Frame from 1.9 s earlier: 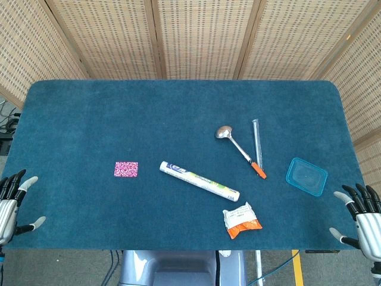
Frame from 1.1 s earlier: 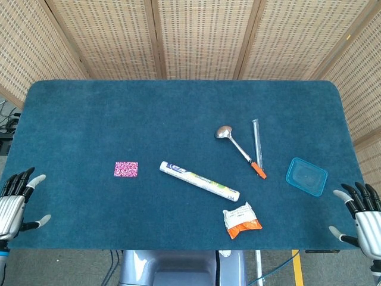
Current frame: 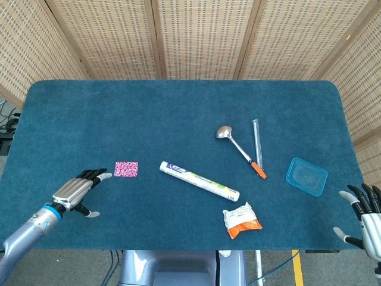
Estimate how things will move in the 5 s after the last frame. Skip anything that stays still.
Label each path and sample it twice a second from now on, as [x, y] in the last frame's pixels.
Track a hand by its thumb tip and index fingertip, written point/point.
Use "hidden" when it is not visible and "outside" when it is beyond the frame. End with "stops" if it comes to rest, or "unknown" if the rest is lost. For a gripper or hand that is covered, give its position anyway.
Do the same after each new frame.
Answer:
pink patterned playing card: [126, 169] [126, 169] [126, 169] [126, 169] [126, 170] [127, 172] [129, 181] [134, 190] stops
pink patterned playing card: [126, 169] [126, 169] [126, 169] [126, 169] [126, 169] [126, 169] [126, 171] [126, 171] [126, 171] [126, 170] [116, 172]
left robot hand: [99, 214]/[111, 175] [125, 201]/[127, 169] [132, 194]/[131, 169] [137, 193]/[135, 169] [139, 195]/[137, 171] [141, 200]/[139, 176] [140, 210]/[140, 185] [141, 224]/[144, 196] [140, 210]/[141, 182] [141, 203]/[140, 177] [132, 204]/[130, 179]

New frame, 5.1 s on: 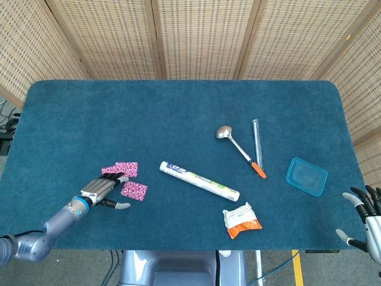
pink patterned playing card: [114, 173] [104, 176] [99, 178] stops
left robot hand: [130, 205]/[128, 179] [120, 208]/[118, 182] [112, 204]/[110, 173] [107, 190]/[107, 156] [108, 181]/[111, 152] [119, 177]/[121, 155] [125, 177]/[125, 157] [126, 177]/[126, 159] stops
right robot hand: [336, 230]/[343, 194] [336, 230]/[342, 194] [336, 230]/[343, 194] [337, 230]/[344, 194] [337, 230]/[344, 194] [339, 230]/[346, 194] [340, 231]/[348, 194] [342, 231]/[350, 195] stops

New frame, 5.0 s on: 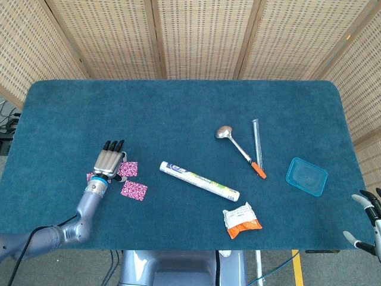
pink patterned playing card: [126, 169] [126, 169] [125, 169] [125, 172] [131, 183] [134, 190] stops
left robot hand: [126, 178]/[126, 161] [126, 178]/[126, 161] [124, 176]/[124, 161] [124, 179]/[123, 164] [129, 190]/[131, 174] [132, 198]/[134, 181] [128, 198]/[132, 180] [120, 194]/[124, 172] [101, 188]/[102, 167] stops

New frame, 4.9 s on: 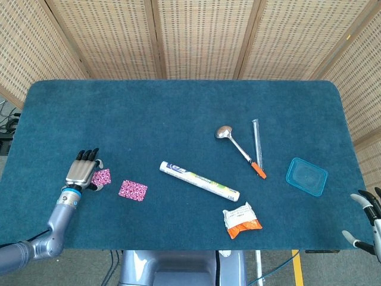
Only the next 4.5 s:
pink patterned playing card: [99, 178] [99, 178] [99, 178] [99, 178] [100, 177] [108, 177] [121, 184] [129, 189] [133, 190] [133, 190]
left robot hand: [102, 186]/[101, 168] [102, 186]/[101, 169] [102, 186]/[102, 169] [102, 187]/[102, 170] [103, 185]/[102, 168] [110, 185]/[111, 169] [121, 192]/[125, 175] [129, 196]/[134, 179] [131, 198]/[139, 174] [124, 194]/[133, 159]

